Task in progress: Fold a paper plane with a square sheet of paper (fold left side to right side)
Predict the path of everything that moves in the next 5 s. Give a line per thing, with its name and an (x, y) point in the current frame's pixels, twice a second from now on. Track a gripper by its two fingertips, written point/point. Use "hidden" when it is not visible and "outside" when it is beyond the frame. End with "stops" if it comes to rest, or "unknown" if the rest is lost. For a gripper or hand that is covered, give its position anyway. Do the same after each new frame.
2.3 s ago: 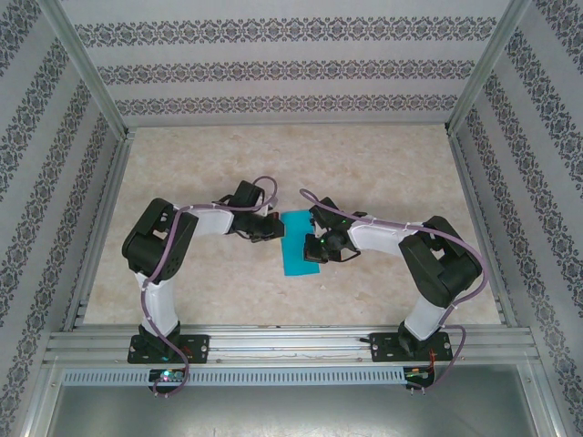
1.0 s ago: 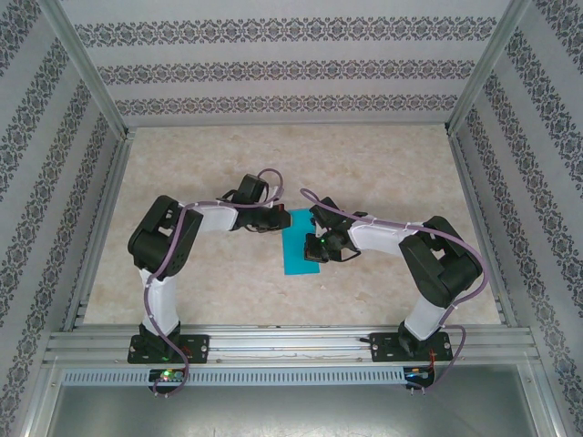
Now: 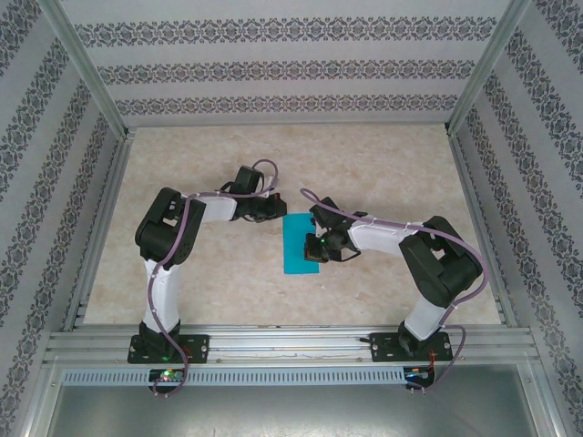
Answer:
robot's left gripper: (286, 212)/(287, 212) (277, 204)/(277, 204) (289, 230)/(289, 230) (288, 238)/(288, 238) (288, 238)/(288, 238) (288, 238)/(288, 238) (288, 238)/(288, 238) (288, 238)/(288, 238) (285, 238)/(289, 237) (288, 246)/(300, 251) (300, 261)/(314, 275)
robot's right gripper: (309, 259)/(309, 259) (309, 259)/(309, 259) (308, 259)/(309, 259) (307, 259)/(309, 260) (313, 256)/(323, 260) (308, 262)/(317, 267) (308, 254)/(315, 258) (311, 241)/(316, 244) stops

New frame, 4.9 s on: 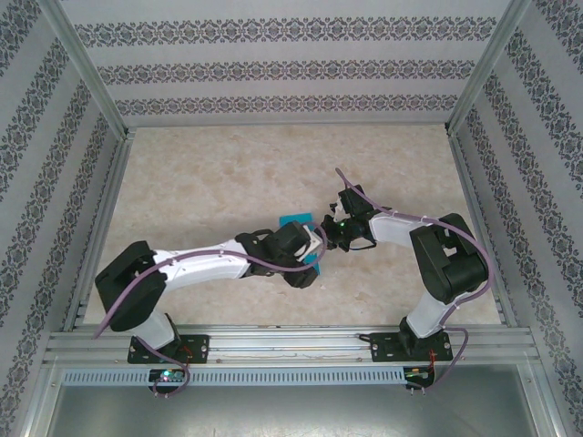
robot's left gripper: (297, 262)/(311, 276) (304, 258)/(318, 278) (306, 259)/(312, 268) (309, 266)/(309, 267) (307, 263)/(307, 263) (305, 264)/(305, 264) (304, 263)/(305, 263) (300, 262)/(301, 262) (295, 257)/(295, 257) stops
robot's right gripper: (313, 241)/(313, 241) (313, 242)/(313, 242) (313, 243)/(313, 243) (314, 239)/(316, 240) (333, 232)/(337, 236) (323, 264)/(323, 264) (315, 274)/(316, 274) stops

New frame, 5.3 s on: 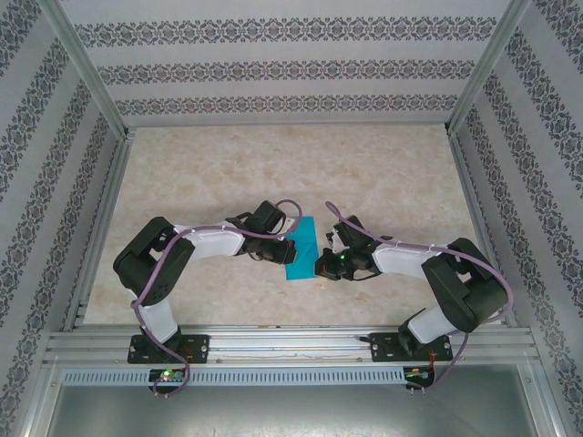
robot's left gripper: (293, 258)/(293, 258) (291, 257)/(292, 257) (293, 257)/(293, 257) (293, 257)/(293, 257) (293, 257)/(293, 257) (293, 256)/(294, 257) (292, 256)/(295, 257) (286, 245)/(291, 246) (292, 268)/(295, 268) stops
robot's right gripper: (316, 274)/(316, 274) (315, 273)/(315, 273) (315, 273)/(315, 273) (309, 259)/(309, 259) (299, 249)/(299, 249) (300, 254)/(301, 254) stops

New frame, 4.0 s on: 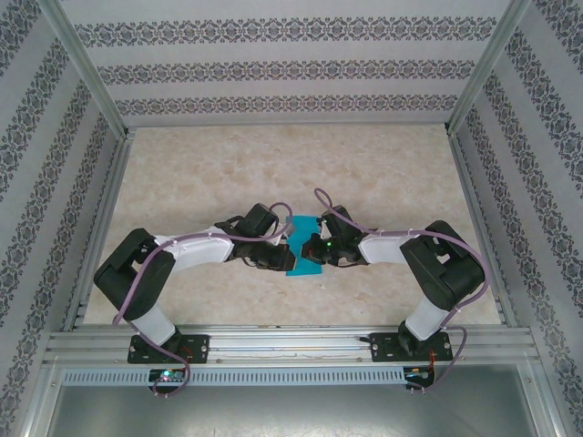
robot's right gripper: (302, 255)/(302, 255) (302, 256)/(302, 256) (302, 256)/(302, 256) (302, 256)/(302, 256) (303, 255)/(303, 255) (300, 252)/(300, 252) (298, 259)/(298, 259) (298, 260)/(298, 260) (303, 258)/(303, 258) (312, 250)/(312, 250) (327, 237)/(327, 237)

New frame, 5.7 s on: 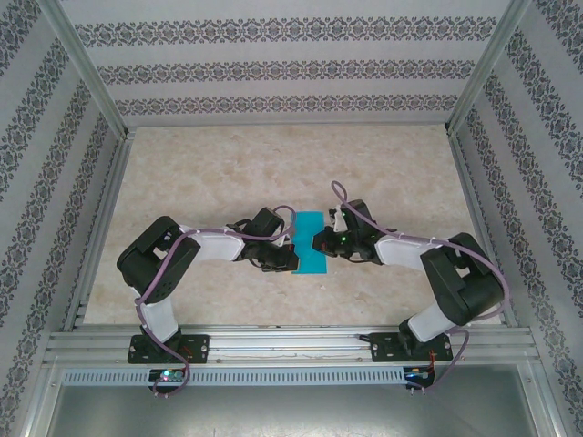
robot's left gripper: (297, 270)/(297, 270) (297, 270)/(297, 270) (300, 267)/(301, 267) (306, 261)/(306, 261) (303, 264)/(304, 264) (296, 272)/(296, 272) (289, 278)/(289, 278) (275, 250)/(286, 249) (288, 247)/(297, 245) (295, 246)/(297, 246) (291, 244)/(291, 244)
robot's right gripper: (313, 245)/(313, 245) (309, 247)/(309, 247) (309, 247)/(309, 247) (309, 247)/(309, 247) (309, 247)/(309, 247) (309, 248)/(309, 248) (309, 248)/(309, 248) (309, 215)/(321, 220) (313, 214)/(328, 221) (314, 217)/(329, 223) (317, 232)/(330, 238)

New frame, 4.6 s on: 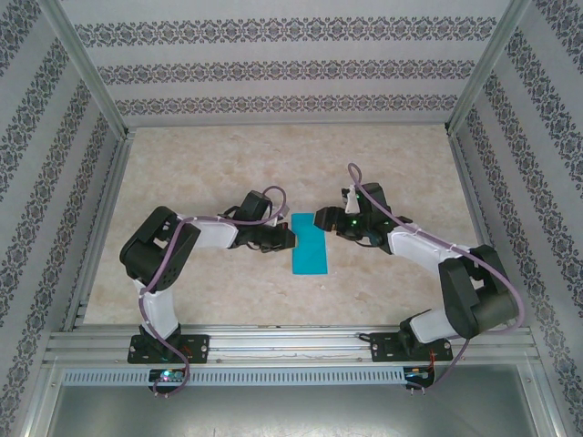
folded blue paper sheet: (309, 243) (307, 242) (307, 242) (307, 239) (312, 206) (317, 173) (311, 178) (303, 187) (277, 216) (264, 238) (271, 248)
robot's left gripper: (297, 245)/(297, 245) (291, 244)/(291, 244) (290, 243)/(290, 243) (283, 235)/(291, 234) (262, 200)/(281, 200) (288, 199)/(296, 195) (296, 190)/(297, 189) (291, 194)/(291, 193) (273, 229)/(273, 229) (261, 247)/(262, 247) (282, 257)/(290, 260)
robot's right gripper: (315, 220)/(329, 226) (314, 233)/(327, 238) (300, 236)/(309, 239) (304, 236)/(304, 236) (323, 188)/(323, 188) (317, 176)/(317, 176) (312, 178)/(312, 178) (323, 180)/(327, 183) (367, 209)/(386, 217) (385, 220)/(405, 232) (384, 222)/(403, 235)

